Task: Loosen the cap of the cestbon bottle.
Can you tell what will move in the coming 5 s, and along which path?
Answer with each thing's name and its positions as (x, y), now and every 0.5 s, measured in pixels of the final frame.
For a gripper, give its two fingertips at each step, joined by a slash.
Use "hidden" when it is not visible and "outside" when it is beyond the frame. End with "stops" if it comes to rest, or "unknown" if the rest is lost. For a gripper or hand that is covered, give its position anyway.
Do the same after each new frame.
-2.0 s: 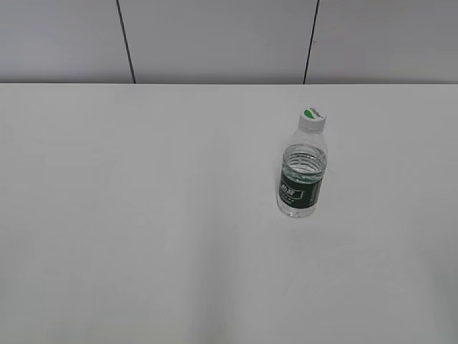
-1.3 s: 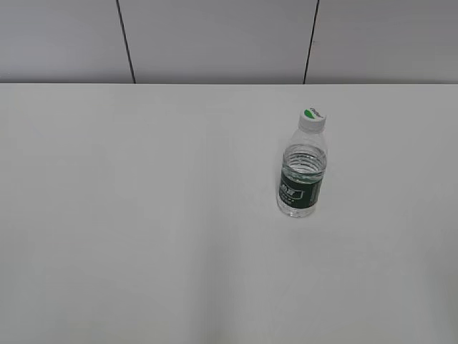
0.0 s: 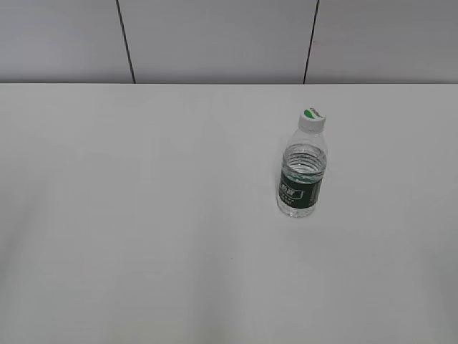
robot's left gripper: outside outside (32, 56)/(74, 72) (145, 109)/(170, 126) (210, 139)/(221, 162) (215, 150)/(225, 172) (252, 152)/(265, 180) (288, 162)/(303, 194) (306, 155)/(322, 187) (313, 161)/(329, 191) (318, 164)/(334, 189)

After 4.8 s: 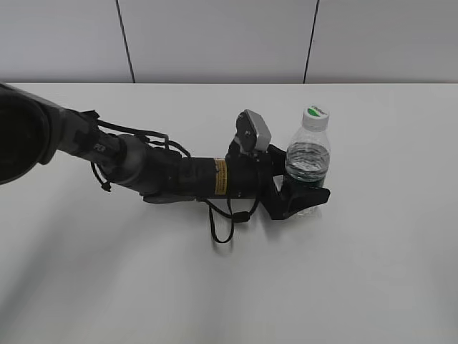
clear water bottle with green label: (307, 165) (308, 165) (309, 167) (311, 172) stops
white bottle cap with green logo: (316, 118) (317, 118) (318, 119) (321, 123) stops
robot's left gripper: (316, 161)/(333, 189) (319, 165)/(333, 189) (321, 168)/(333, 192) (324, 175)/(335, 200) stops
robot's right gripper: outside outside outside outside (441, 133)/outside (366, 82)/(407, 85) (348, 113)/(385, 117) (308, 98)/(348, 100) (302, 132)/(342, 130) (303, 115)/(336, 113) (299, 125)/(330, 123)

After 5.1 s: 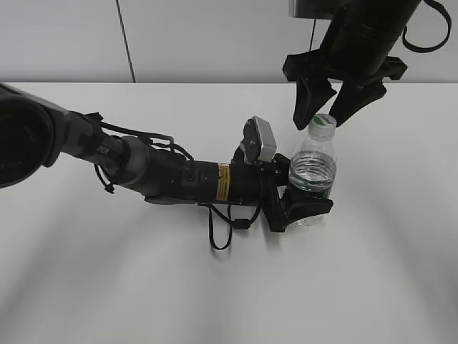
robot's right gripper: (300, 125)/(329, 123) (307, 126)/(325, 123) (311, 132)/(317, 119) (294, 105)/(338, 107) (300, 121)/(330, 123) (311, 123)/(329, 120) (310, 130)/(326, 112) (297, 110)/(339, 112) (297, 118)/(335, 120) (307, 136)/(336, 136) (310, 134)/(335, 134)

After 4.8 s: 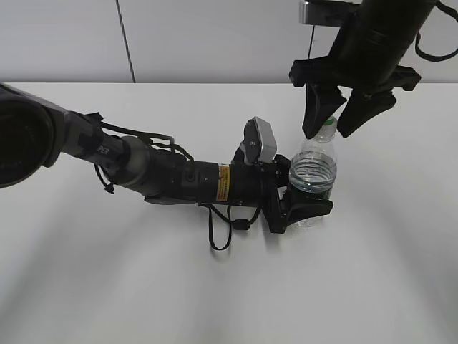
robot's right gripper: (308, 134)/(337, 134) (313, 136)/(332, 132) (323, 141)/(327, 127) (303, 133)/(338, 121) (304, 118)/(342, 119) (314, 127)/(335, 127) (322, 132)/(334, 123) (327, 141)/(342, 118) (297, 132)/(336, 127) (297, 120)/(330, 121) (312, 127)/(333, 126)

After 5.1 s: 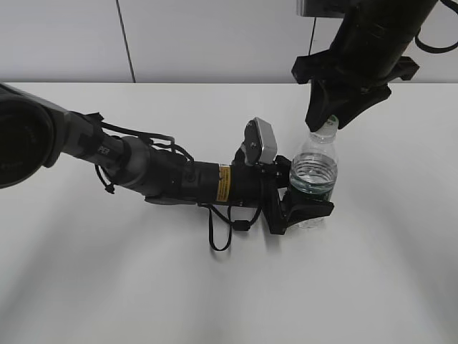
robot's right gripper: (313, 127)/(332, 126) (323, 132)/(328, 119) (315, 136)/(332, 113) (301, 124)/(342, 123) (307, 123)/(336, 124) (311, 124)/(332, 124) (316, 130)/(330, 122) stops

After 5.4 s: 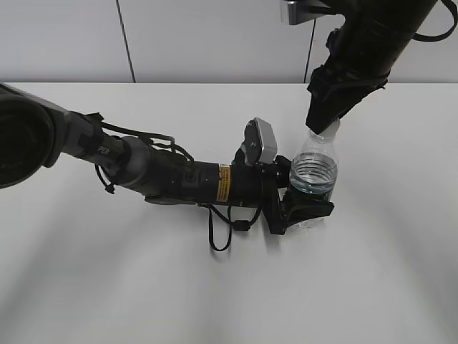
robot's right gripper: (314, 129)/(328, 119) (314, 128)/(328, 119) (311, 130)/(331, 117) (305, 129)/(336, 118) (303, 127)/(339, 121) (305, 131)/(341, 124) (306, 138)/(335, 132) (312, 137)/(331, 133) (316, 139)/(331, 132) (321, 140)/(330, 129) (324, 135)/(333, 123)

